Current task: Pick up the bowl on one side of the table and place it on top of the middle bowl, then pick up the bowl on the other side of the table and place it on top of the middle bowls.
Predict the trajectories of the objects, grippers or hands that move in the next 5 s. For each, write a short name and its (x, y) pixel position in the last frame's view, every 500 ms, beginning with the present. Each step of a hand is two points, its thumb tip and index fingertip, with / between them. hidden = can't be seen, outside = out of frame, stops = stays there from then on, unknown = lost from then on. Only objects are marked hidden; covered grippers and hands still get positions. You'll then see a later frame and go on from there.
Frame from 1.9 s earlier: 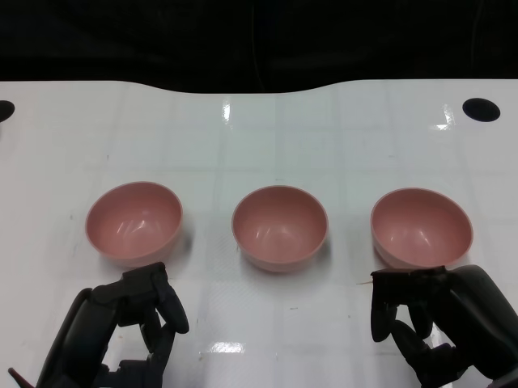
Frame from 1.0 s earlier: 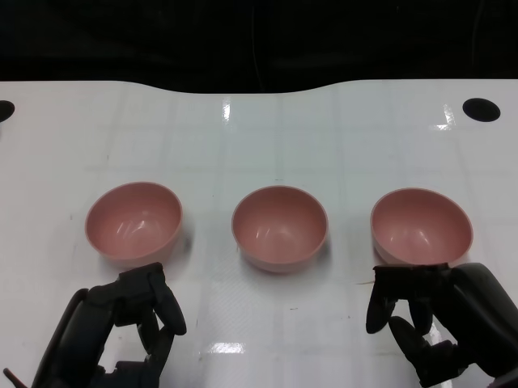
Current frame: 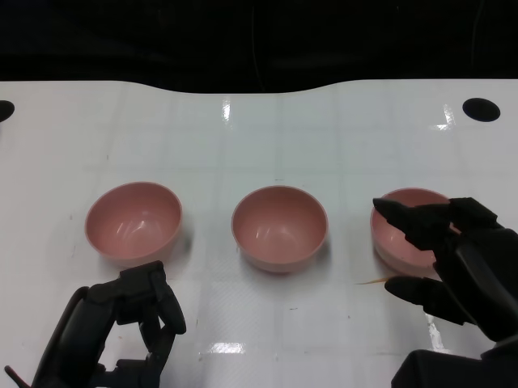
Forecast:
pink bowl: (422, 230) (422, 230) (422, 230) (421, 225) (420, 212) (393, 183) (345, 167) (300, 184) (292, 203) (281, 224) (276, 229)
hand on the left: (168, 326)/(182, 331) (172, 321)/(186, 326) (175, 317)/(189, 323) (177, 314)/(191, 320) (181, 306)/(194, 313) (183, 310)/(197, 317) (183, 315)/(197, 323) (185, 321)/(199, 330) (192, 325)/(208, 335) (197, 324)/(214, 336) (199, 323)/(216, 334)
hand on the right: (384, 285)/(373, 201) (393, 283)/(380, 202) (396, 285)/(386, 213) (395, 280)/(390, 227) (398, 258)/(394, 222) (374, 233)/(374, 200) (333, 221)/(333, 187) (296, 239)/(292, 204) (294, 253)/(284, 215) (289, 264)/(265, 214) (289, 276)/(257, 217)

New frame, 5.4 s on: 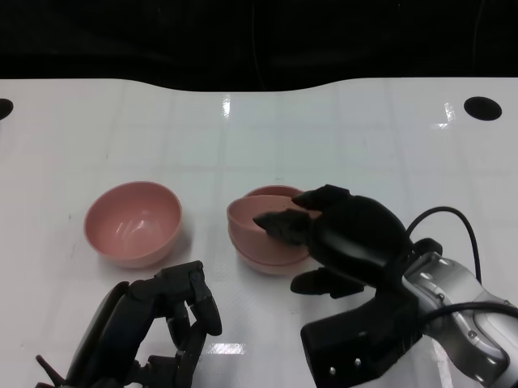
hand on the left: (200, 323)/(217, 333) (199, 322)/(216, 332) (197, 321)/(214, 332) (192, 322)/(209, 333) (186, 322)/(202, 332) (183, 323)/(197, 313) (186, 327)/(194, 268) (177, 309)/(179, 218) (158, 278)/(157, 192) (152, 275)/(155, 213) (152, 265)/(157, 219)
hand on the right: (291, 286)/(253, 220) (292, 300)/(257, 230) (295, 295)/(265, 212) (319, 297)/(290, 226) (358, 299)/(327, 271) (385, 301)/(356, 304) (392, 306)/(373, 319) (396, 308)/(382, 327) (394, 310)/(379, 329) stops

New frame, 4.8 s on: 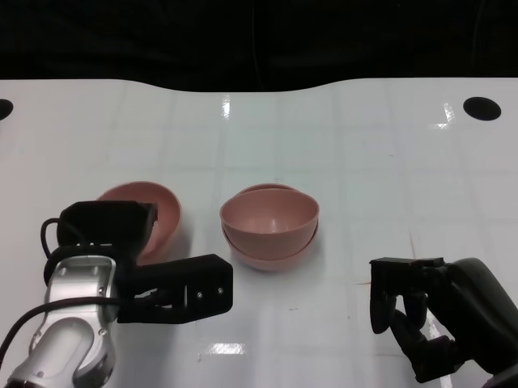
pink bowl: (134, 225) (136, 206) (138, 187) (159, 154) (197, 135) (239, 151) (258, 166) (266, 202) (269, 210) stops
hand on the left: (149, 272)/(154, 224) (157, 254)/(162, 211) (166, 235)/(171, 198) (187, 207)/(187, 171) (217, 191)/(214, 153) (247, 201)/(249, 164) (261, 214)/(265, 177) (269, 222)/(285, 192) (264, 230)/(298, 171) (259, 257)/(285, 170) (240, 271)/(256, 204)
hand on the right: (392, 312)/(377, 331) (391, 312)/(377, 331) (391, 312)/(377, 331) (391, 312)/(376, 331) (390, 313)/(376, 332) (388, 315)/(374, 333) (386, 316)/(371, 334) (384, 317)/(369, 335) (383, 318)/(368, 336) (383, 318)/(368, 336) (382, 323)/(367, 341)

